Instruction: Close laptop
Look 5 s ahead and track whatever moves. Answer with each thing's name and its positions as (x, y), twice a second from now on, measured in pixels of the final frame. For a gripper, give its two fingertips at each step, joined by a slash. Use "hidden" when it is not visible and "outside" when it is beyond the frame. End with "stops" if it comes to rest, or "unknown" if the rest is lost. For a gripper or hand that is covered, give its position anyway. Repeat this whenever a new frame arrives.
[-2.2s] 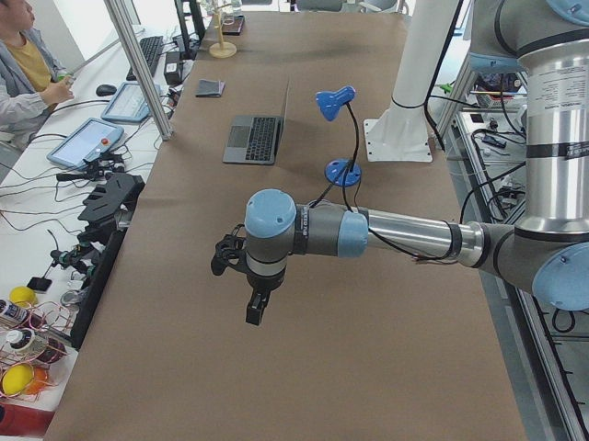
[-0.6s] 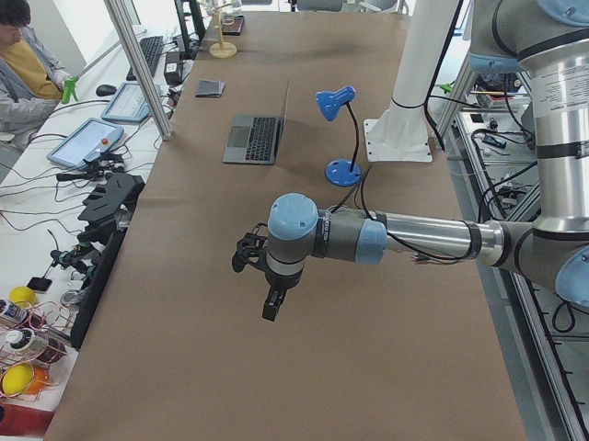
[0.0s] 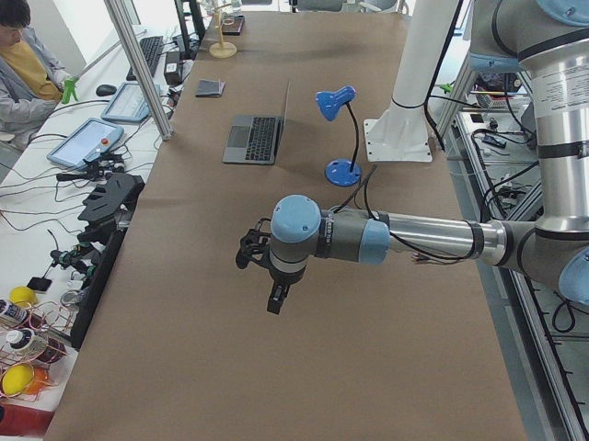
left gripper: (272, 313)/(273, 311) (274, 313)/(274, 310) (273, 290)/(274, 288) (270, 253)/(272, 252) (270, 216)/(274, 216) (287, 180)/(291, 180) (304, 144)/(308, 144) (306, 130)/(309, 130) (299, 127)/(302, 127) (290, 123)/(294, 123) (279, 122)/(282, 121)
right gripper: outside outside outside outside (295, 23)/(298, 23) (300, 39)/(303, 39) (305, 55)/(308, 55) (300, 69)/(303, 69) (291, 78)/(294, 78) (285, 79)/(288, 79) (276, 80)/(279, 80)

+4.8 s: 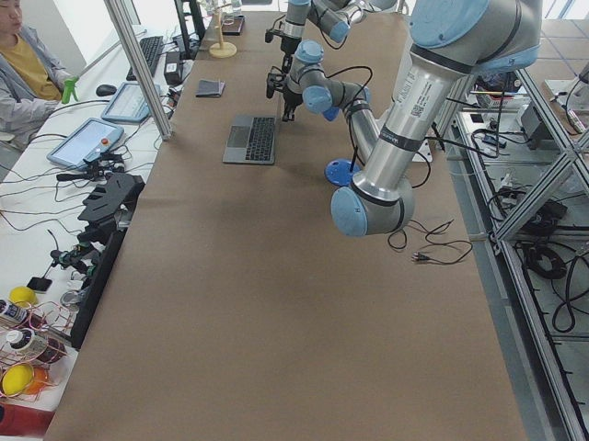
left gripper: (284, 121)/(288, 120) (268, 123)/(271, 122) (252, 125)/(255, 124) (245, 133)/(248, 132) (238, 142)/(241, 141) (232, 150)/(234, 149) (226, 144)/(229, 143) (238, 199)/(241, 197) (249, 253)/(252, 251) (255, 296)/(257, 293) (259, 323)/(261, 320)
right gripper: (281, 79)/(283, 79) (266, 83)/(269, 83) (253, 87)/(255, 87) (247, 94)/(250, 94) (241, 102)/(244, 102) (236, 108)/(239, 108) (242, 79)/(244, 79) outside outside outside outside

